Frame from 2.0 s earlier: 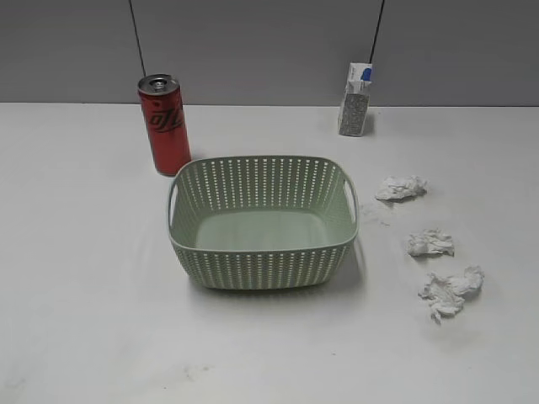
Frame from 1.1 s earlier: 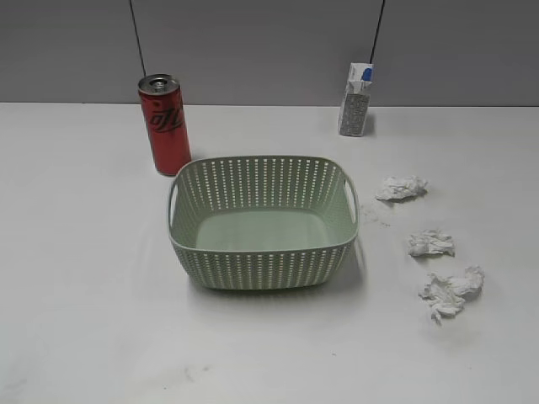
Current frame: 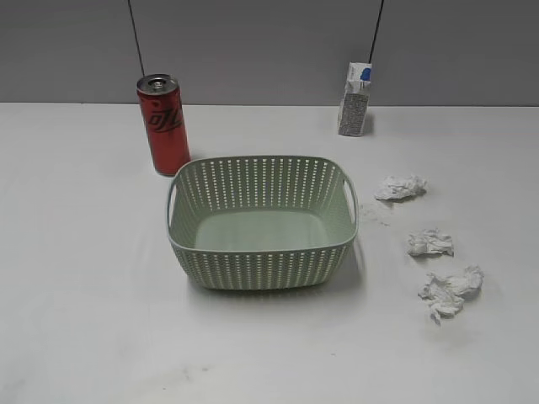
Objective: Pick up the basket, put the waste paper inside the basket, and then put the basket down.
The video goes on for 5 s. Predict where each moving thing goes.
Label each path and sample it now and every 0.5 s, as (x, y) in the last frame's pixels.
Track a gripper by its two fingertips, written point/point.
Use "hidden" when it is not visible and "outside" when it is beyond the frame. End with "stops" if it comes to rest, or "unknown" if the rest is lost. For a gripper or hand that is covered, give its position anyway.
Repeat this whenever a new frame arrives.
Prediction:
green perforated plastic basket: (263, 221) (263, 221) (263, 221) (263, 221) (263, 221) (261, 223) (248, 225) (240, 178) (236, 166) (232, 170) (231, 170)
robot's left gripper: outside outside outside outside (143, 169)/(182, 175) (164, 221)/(194, 223) (175, 215)/(175, 215) (160, 161)/(160, 161) stops
robot's right gripper: outside outside outside outside outside outside outside outside (499, 142)/outside (385, 153)/(421, 145) (377, 187)/(411, 179)

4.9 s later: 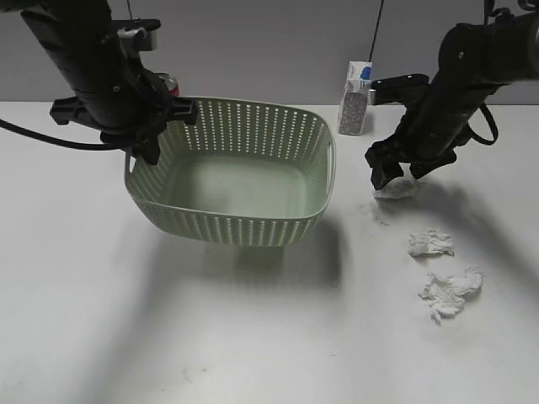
small crumpled white paper: (401, 188) (404, 193) (420, 159) (368, 56) (278, 112) (274, 211) (270, 221) (270, 218) (273, 215) (274, 211) (275, 209)
small crumpled white paper: (430, 243) (430, 243) (430, 243) (430, 243) (430, 243) (430, 243) (430, 243) (430, 243) (434, 242) (424, 143) (374, 106)
robot's right gripper: (377, 184)/(411, 176) (380, 201)/(409, 194) (402, 165)/(405, 164) (342, 50)/(345, 50) (248, 107)/(263, 103) (256, 112)/(298, 95) (420, 141)/(463, 131) (413, 233)/(453, 224) (410, 249)/(449, 241) (430, 200)/(432, 200) (340, 55)/(342, 55)

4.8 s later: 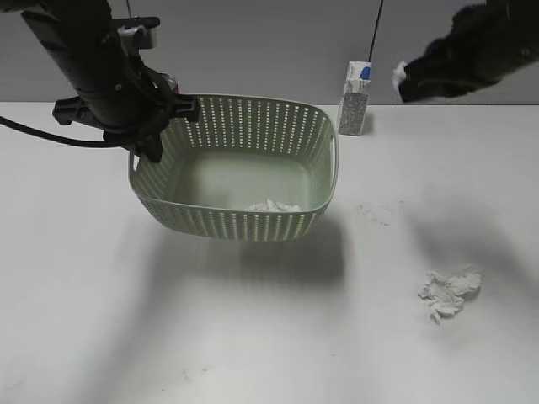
green perforated plastic basket: (234, 167) (235, 166) (235, 165) (233, 170) (231, 172) (230, 173) (230, 173) (231, 173) (236, 172) (246, 172) (257, 178)
small crumpled white paper: (275, 210) (275, 209) (275, 208) (274, 213) (273, 216) (272, 217) (272, 218) (272, 216) (278, 216) (291, 215) (302, 218)
small crumpled white paper: (411, 82) (319, 142) (233, 199) (234, 209) (239, 213) (238, 215) (237, 215) (238, 214) (244, 213) (257, 213) (267, 216)
large crumpled white paper: (451, 292) (451, 292) (451, 292) (451, 292) (449, 297) (450, 304) (420, 220) (341, 129) (299, 152) (313, 172) (325, 192)
robot's left gripper: (160, 160)/(160, 160) (160, 159)/(161, 159) (161, 159)/(161, 159) (158, 163)/(158, 163) (157, 165)/(157, 165) (156, 165)/(156, 165) (155, 167)/(155, 167) (156, 165)/(156, 165) (160, 166)/(160, 166) (166, 173)/(166, 173) (185, 172)/(185, 172)
robot's right gripper: (401, 92)/(403, 92) (269, 116)/(282, 109) (284, 114)/(319, 89) (448, 167)/(494, 149) (437, 280)/(482, 267) (432, 306)/(466, 296) (447, 260)/(449, 260) (323, 84)/(325, 83) (253, 144)/(296, 129) (362, 119)/(406, 108) outside

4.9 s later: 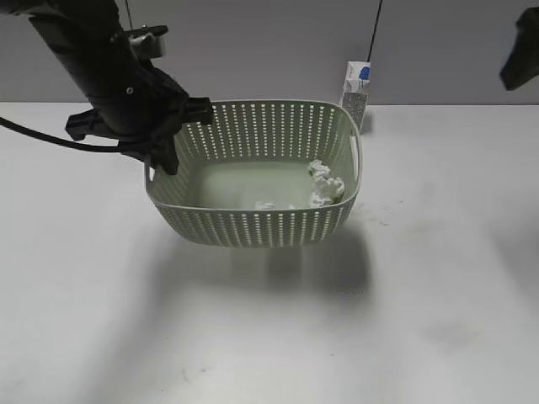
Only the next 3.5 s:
green perforated plastic basket: (254, 172) (266, 196) (273, 211) stops
small crumpled white paper: (301, 214) (306, 231) (310, 241) stops
small crumpled white paper: (266, 212) (269, 230) (272, 241) stops
large crumpled white paper: (324, 187) (327, 208) (329, 220) stops
robot's left gripper: (177, 172)/(177, 172) (198, 213)/(198, 213) (178, 209)/(222, 203) (119, 159)/(171, 157) outside outside outside outside
robot's right gripper: (512, 79)/outside outside outside stops

